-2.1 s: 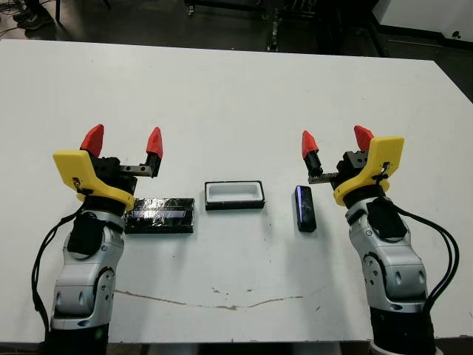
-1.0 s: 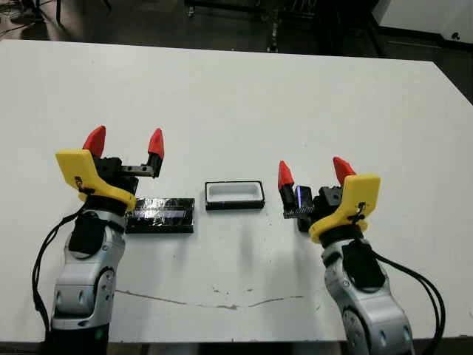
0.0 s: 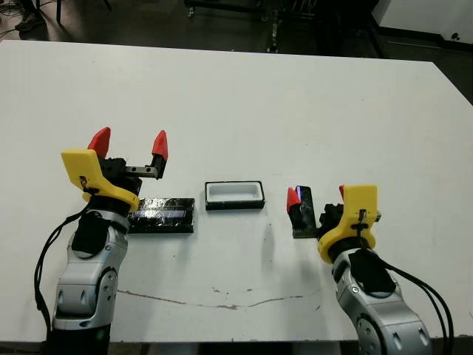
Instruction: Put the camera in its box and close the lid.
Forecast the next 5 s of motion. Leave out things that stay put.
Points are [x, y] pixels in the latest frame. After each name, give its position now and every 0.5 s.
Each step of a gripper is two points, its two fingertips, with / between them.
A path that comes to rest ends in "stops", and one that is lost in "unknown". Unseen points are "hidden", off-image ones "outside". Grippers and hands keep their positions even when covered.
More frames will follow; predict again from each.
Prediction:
small black camera: [305, 209] [305, 209] [305, 209] [305, 209] [306, 209] [307, 209] [308, 209] [311, 209] [325, 185] [338, 116] [308, 97]
right gripper: [290, 188]/[340, 186] [287, 194]/[337, 192] [286, 198]/[336, 196] [285, 202]/[334, 201] [288, 206]/[330, 205] [293, 210]/[325, 209] [298, 213]/[320, 212] [302, 213]/[321, 213] [316, 191]/[336, 190] [326, 128]/[348, 121] [306, 113]/[323, 98]

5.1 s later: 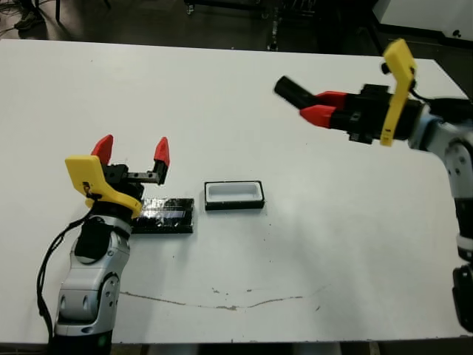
small black camera: [300, 97] [265, 121] [242, 144] [236, 161] [238, 177] [238, 187] [237, 189] [231, 191] [229, 191] [230, 192] [233, 193]
right gripper: [300, 112]/[316, 96] [271, 133]/[278, 113] [251, 155]/[253, 134] [245, 170]/[243, 152] [247, 184]/[245, 166] [248, 193]/[245, 175] [247, 195]/[243, 177] [241, 197]/[237, 179] [239, 197]/[235, 180] [241, 193]/[236, 169] [244, 187]/[238, 152]

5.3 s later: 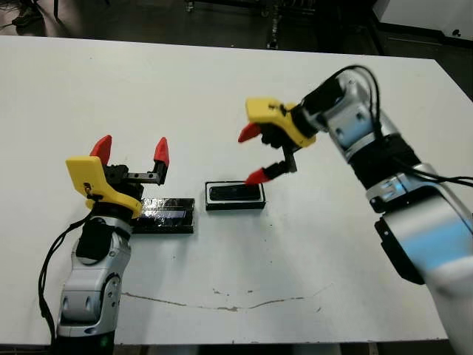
left gripper: [109, 136]/[164, 138] [110, 136]/[164, 138] [110, 136]/[164, 138] [111, 136]/[165, 138] [112, 136]/[166, 138] [112, 136]/[166, 138] [112, 136]/[166, 138] [112, 136]/[166, 138] [97, 122]/[157, 129] [111, 124]/[156, 142] [142, 137]/[159, 170]
right gripper: [245, 183]/[239, 141] [253, 146]/[261, 111] [258, 130]/[271, 107] [259, 145]/[262, 141] [254, 166]/[256, 163] [251, 181]/[253, 177] [252, 190]/[253, 186] [253, 192]/[254, 188] [304, 127]/[308, 123] [326, 106]/[331, 102] [329, 113]/[334, 110]

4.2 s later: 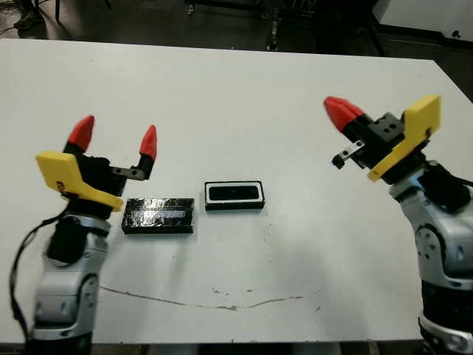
left gripper: [92, 116]/[154, 126] [123, 129]/[157, 153] [154, 142]/[160, 181] [178, 156]/[161, 206] [168, 173]/[155, 221] [165, 186]/[158, 231] [165, 191]/[160, 234] [167, 195]/[162, 238] [169, 199]/[163, 243] [163, 201]/[160, 239] [158, 203]/[158, 236]
right gripper: [324, 101]/[329, 98] [327, 109]/[332, 105] [330, 116]/[335, 113] [332, 122]/[337, 119] [332, 123]/[337, 120] [333, 124]/[338, 121] [333, 125]/[338, 122] [332, 126]/[337, 123] [331, 127]/[336, 124] stops

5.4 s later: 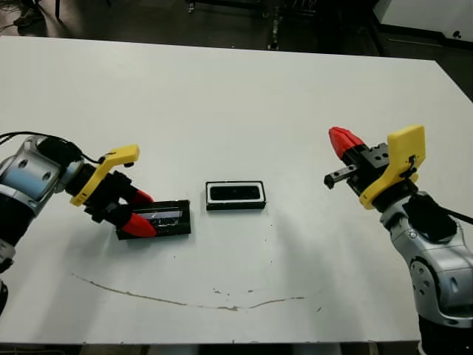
glossy black box lid: [154, 220] [160, 154] [180, 146] [190, 157] [196, 168] [201, 180] [207, 185] [212, 187] [219, 188] [226, 187] [235, 188]
left gripper: [154, 204]/[156, 234] [154, 140]/[166, 169] [172, 132]/[185, 161] [183, 143]/[195, 172] [189, 155]/[200, 183] [195, 166]/[204, 195] [201, 171]/[210, 200] [208, 174]/[216, 203] [215, 175]/[223, 204] [222, 174]/[231, 203] [230, 174]/[240, 204]

